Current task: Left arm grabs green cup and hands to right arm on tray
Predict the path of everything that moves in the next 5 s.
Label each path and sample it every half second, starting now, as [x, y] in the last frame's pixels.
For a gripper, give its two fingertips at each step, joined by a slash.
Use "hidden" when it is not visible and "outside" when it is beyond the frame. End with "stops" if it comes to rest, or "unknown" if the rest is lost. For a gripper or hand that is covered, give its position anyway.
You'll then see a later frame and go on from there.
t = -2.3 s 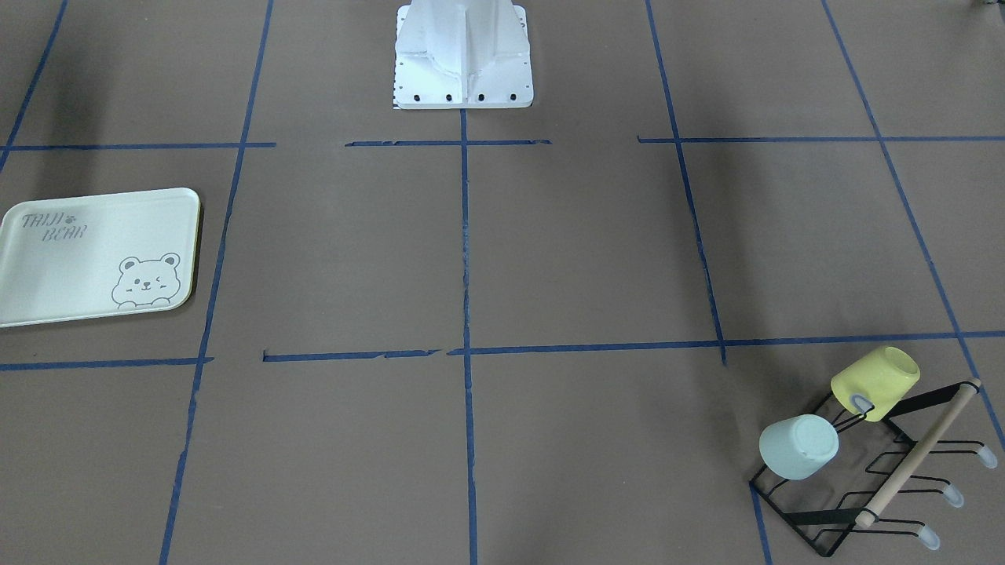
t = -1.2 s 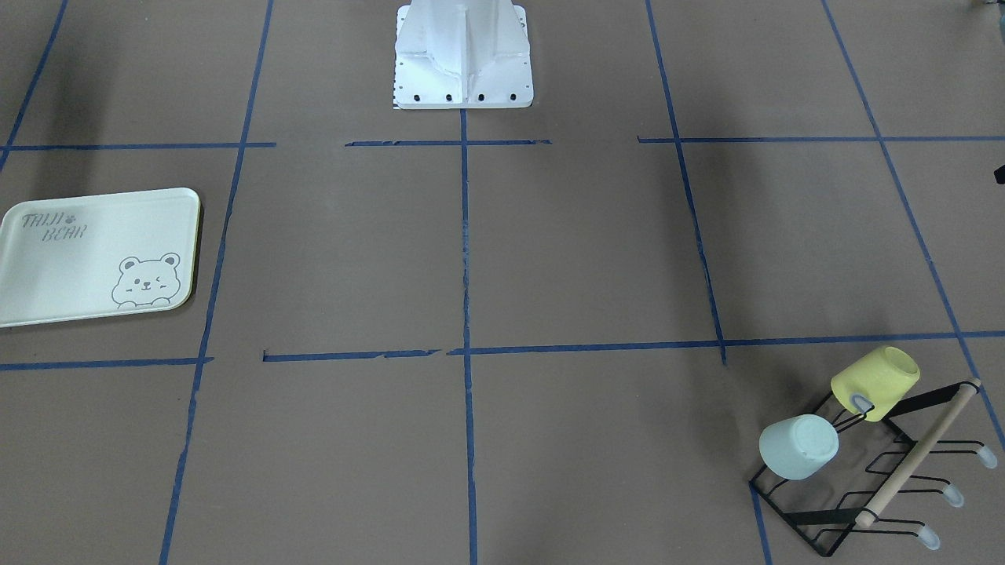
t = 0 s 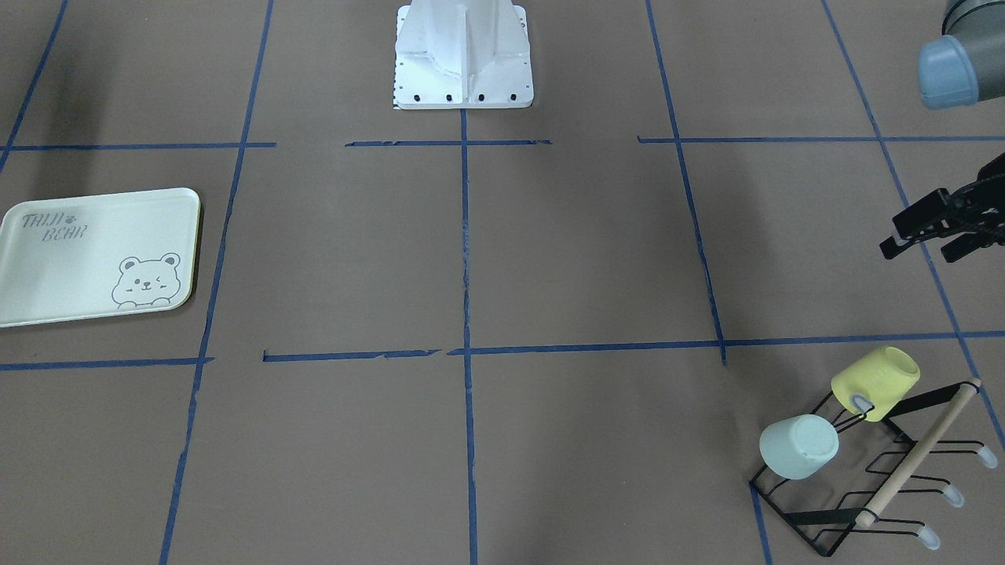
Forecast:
pale green cup: [798, 447] [798, 447] [798, 448] [799, 451] [800, 453] [775, 434] [695, 366] [615, 299] [520, 226] [456, 157] [443, 101]
robot's left gripper: [944, 257]/[888, 253] [881, 335]/[817, 344] [861, 410]/[793, 426] [848, 433]/[780, 447] [831, 439]/[768, 451] [836, 440]/[786, 448] [901, 380]/[839, 386] [702, 287]/[654, 292] [527, 216]/[490, 215] [450, 145]/[426, 128] [436, 96]/[431, 72]
robot's right gripper: outside outside outside outside outside outside outside [33, 158]/outside [178, 144]/[137, 173] [300, 64]/[275, 106] outside/[344, 47]

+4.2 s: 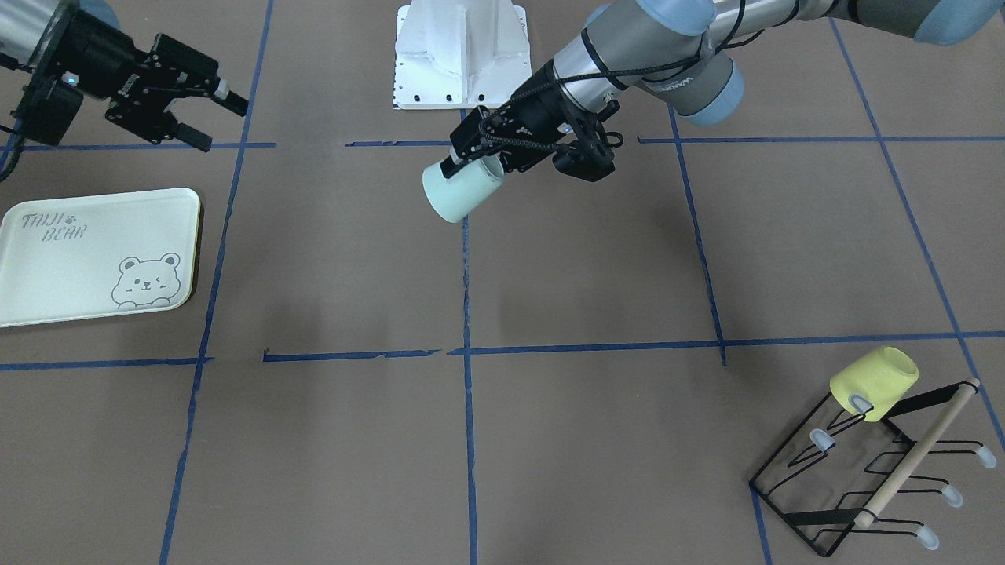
pale green cup: [463, 187] [450, 130] [436, 74] [425, 50] [414, 42] [408, 35] [412, 31] [408, 34] [385, 57] [339, 104] [208, 207]
robot's left gripper: [480, 181]/[447, 173] [440, 123]/[426, 101] [432, 70]/[432, 47] [424, 49]/[424, 27] [408, 40]/[408, 18] [401, 42]/[402, 21] [403, 44]/[404, 22] [425, 80]/[431, 53] [459, 97]/[469, 69] [496, 176]/[499, 152] [540, 234]/[507, 222]
robot's right gripper: [243, 110]/[209, 145] [328, 20]/[314, 71] outside/[356, 39] outside/[376, 31] outside/[393, 36] outside/[407, 31] [414, 4]/[413, 16] [413, 1]/[413, 4] outside/[411, 2] [337, 87]/[336, 90] [217, 206]/[216, 207]

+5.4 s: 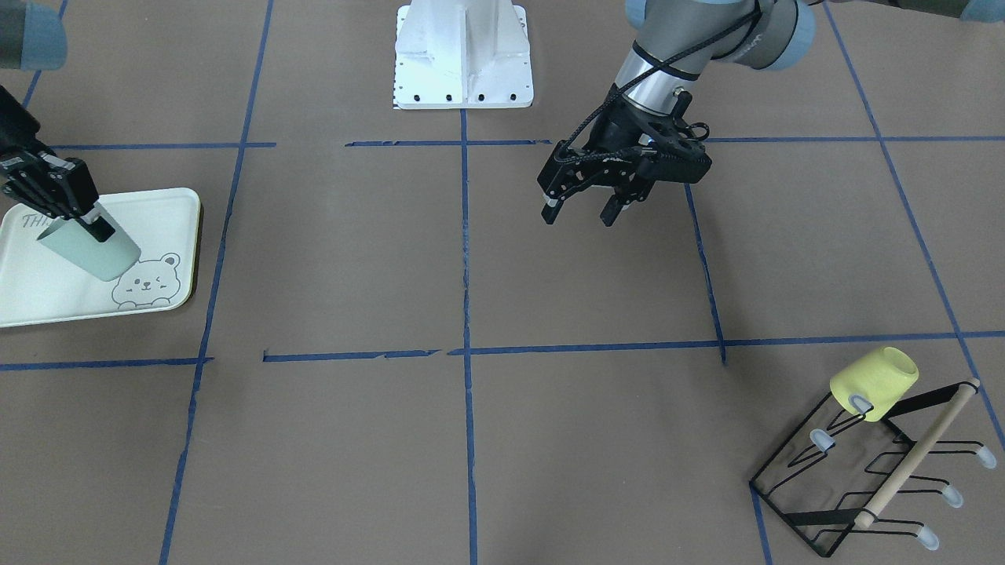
pale green cup: [90, 245] [54, 222] [43, 216] [54, 223] [65, 230] stops
robot's left gripper: [602, 223]/[548, 220] [681, 203]/[617, 204] [711, 181]/[644, 180] [714, 175]/[648, 174] [713, 175]/[648, 174] [713, 175]/[647, 174] [716, 174]/[650, 173] [761, 165]/[694, 160] [885, 149]/[819, 133] outside/[952, 119] outside/[982, 132]
robot's right gripper: [106, 234]/[104, 235] [47, 213]/[45, 213] [83, 206]/[81, 206] [98, 225]/[95, 225] [97, 232]/[95, 232] [93, 235]/[90, 236] [103, 224]/[65, 227] [5, 181]/outside outside outside outside

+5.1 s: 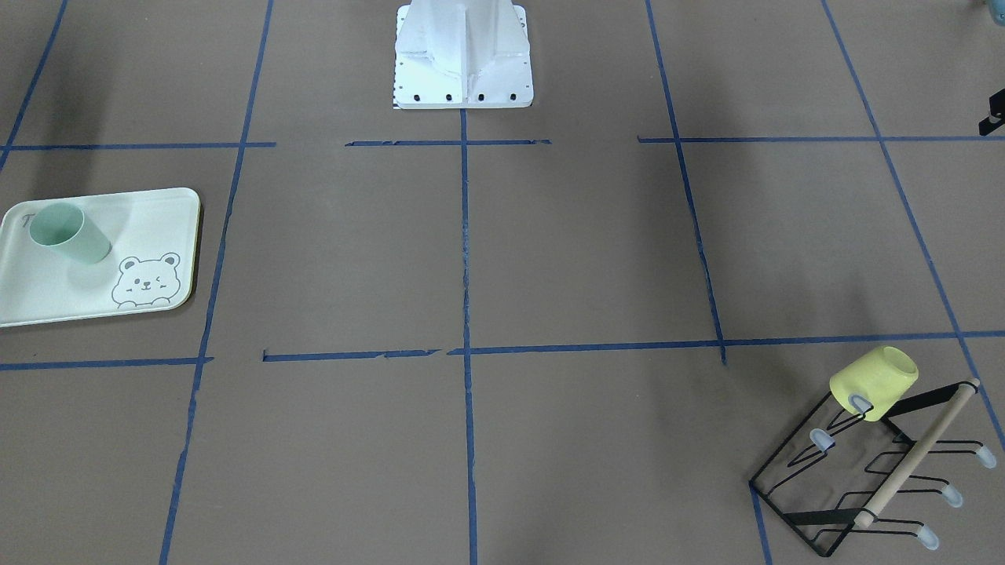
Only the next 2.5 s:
robot's left gripper: outside/[983, 132] outside/[993, 129] outside/[997, 132] outside/[1003, 131] stops

